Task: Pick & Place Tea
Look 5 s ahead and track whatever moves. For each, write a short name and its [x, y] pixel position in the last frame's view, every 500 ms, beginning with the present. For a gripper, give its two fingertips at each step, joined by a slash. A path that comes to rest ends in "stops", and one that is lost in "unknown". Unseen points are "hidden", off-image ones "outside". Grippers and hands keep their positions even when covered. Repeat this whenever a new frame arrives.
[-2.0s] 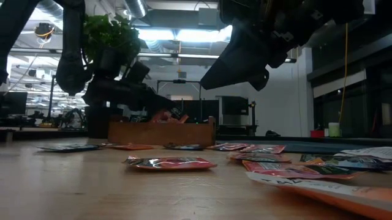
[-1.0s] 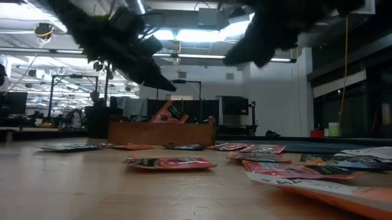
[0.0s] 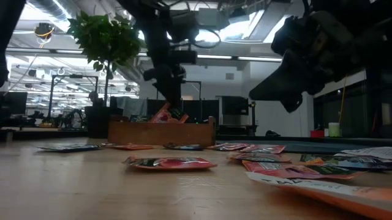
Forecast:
red tea packet: [170, 119] [169, 120] [171, 119] [173, 116] [176, 112] [170, 98] [170, 99] [171, 106] [170, 114] [171, 120] [170, 123]
robot's left gripper: [179, 104]/[175, 106] [174, 107]/[169, 110] [174, 108]/[171, 109] [167, 110]/[167, 110] [174, 103]/[174, 103] [169, 83]/[169, 83] [166, 87]/[166, 87] [165, 97]/[165, 97] [165, 106]/[165, 106] [166, 113]/[166, 113] [166, 114]/[166, 114]

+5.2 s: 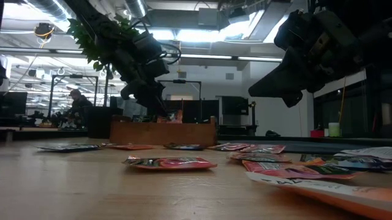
robot's left gripper: [167, 114]/[165, 114] [171, 91]/[168, 92] [172, 46]/[169, 45] [163, 39]/[163, 39] [164, 67]/[164, 67] [167, 91]/[167, 91] [170, 91]/[170, 91] stops
robot's right gripper: [249, 88]/[249, 88] [249, 88]/[249, 88] [248, 87]/[248, 88] [247, 71]/[247, 71] [274, 69]/[274, 70] [348, 85]/[348, 85] outside outside outside [391, 126]/outside outside

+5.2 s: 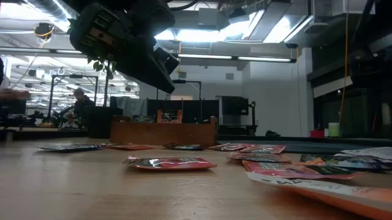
white and orange Tazo tea packet: [379, 153] [378, 153] [376, 154] [378, 155] [370, 154] [362, 150] [351, 137] [324, 111] [300, 76] [292, 53] [291, 53]
black and purple tea packet: [358, 163] [357, 163] [356, 163] [352, 162] [352, 164] [350, 165] stops
robot's left gripper: [171, 89]/[171, 89] [170, 89]/[170, 89] [170, 89]/[170, 89] [171, 89]/[170, 89] [171, 89]/[170, 89] [171, 89]/[170, 89] [190, 80]/[187, 79] [214, 50]/[211, 42] [222, 36]/[220, 20] [228, 29]/[229, 14] [241, 54]/[243, 40]
robot's right gripper: outside outside outside outside outside [378, 146]/[378, 146] [357, 116]/[357, 116] [331, 89]/[331, 89] [305, 49]/[305, 49] [300, 32]/[300, 32] [300, 31]/[300, 31]

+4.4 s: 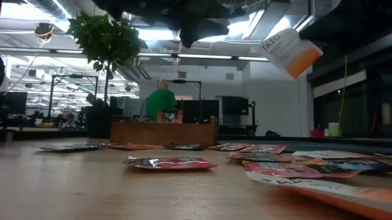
white and orange Tazo tea packet: [292, 53] [292, 53] [291, 53] [290, 53] [275, 54] [251, 56] [227, 59] [215, 75] [205, 96] [201, 108] [200, 114]
robot's left gripper: [228, 30]/[228, 14] [235, 55]/[237, 41] [255, 53]/[257, 38] [263, 54]/[265, 41] [264, 49]/[265, 43] [262, 51]/[262, 51] [212, 50]/[212, 50] [189, 72]/[189, 72] [189, 89]/[189, 89] [188, 101]/[188, 101] [189, 103]/[189, 103]
robot's right gripper: [300, 32]/[300, 32] [300, 31]/[300, 31] [300, 31]/[300, 31] [300, 31]/[300, 31] [300, 31]/[300, 31] [300, 28]/[299, 30] [302, 22]/[298, 34] [292, 61]/[292, 61] [275, 83]/[275, 83] stops

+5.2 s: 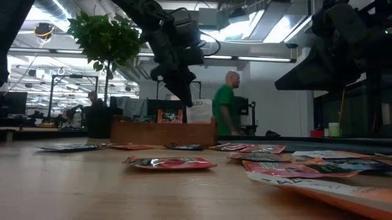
robot's left gripper: [190, 105]/[190, 105] [190, 108]/[190, 108] [190, 108]/[190, 108] [190, 108]/[190, 108] [192, 101]/[190, 102] [192, 77]/[190, 79] [171, 35]/[170, 35] [148, 49]/[148, 49] [132, 65]/[132, 65] [136, 70]/[135, 69] [137, 67]/[137, 67]
robot's right gripper: [275, 82]/[275, 82] [275, 83]/[275, 84] [275, 83]/[276, 84] [275, 83]/[276, 84] [276, 84]/[276, 85] [276, 84]/[276, 85] [276, 84]/[276, 85] [276, 84]/[276, 85] [276, 83]/[276, 84] [274, 80]/[274, 81] [258, 75]/[258, 77]

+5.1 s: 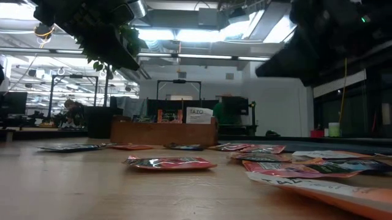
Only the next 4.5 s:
dark blue foil tea packet: [184, 147] [184, 147] [184, 147] [184, 147] [184, 147] [184, 147] [183, 144] [181, 139] stops
robot's left gripper: [137, 68]/[137, 68] [137, 86]/[136, 86] [146, 102]/[146, 100] [148, 114]/[150, 111] [149, 115]/[151, 110] [151, 113]/[153, 108] [151, 113]/[153, 108] [147, 133]/[153, 128] [157, 128]/[164, 121] [161, 126]/[168, 119]
robot's right gripper: [254, 67]/[254, 68] [248, 56]/[248, 58] [226, 85]/[227, 85] [197, 113]/[197, 113] [198, 132]/[198, 132] [199, 136]/[199, 136] [198, 144]/[198, 144] stops

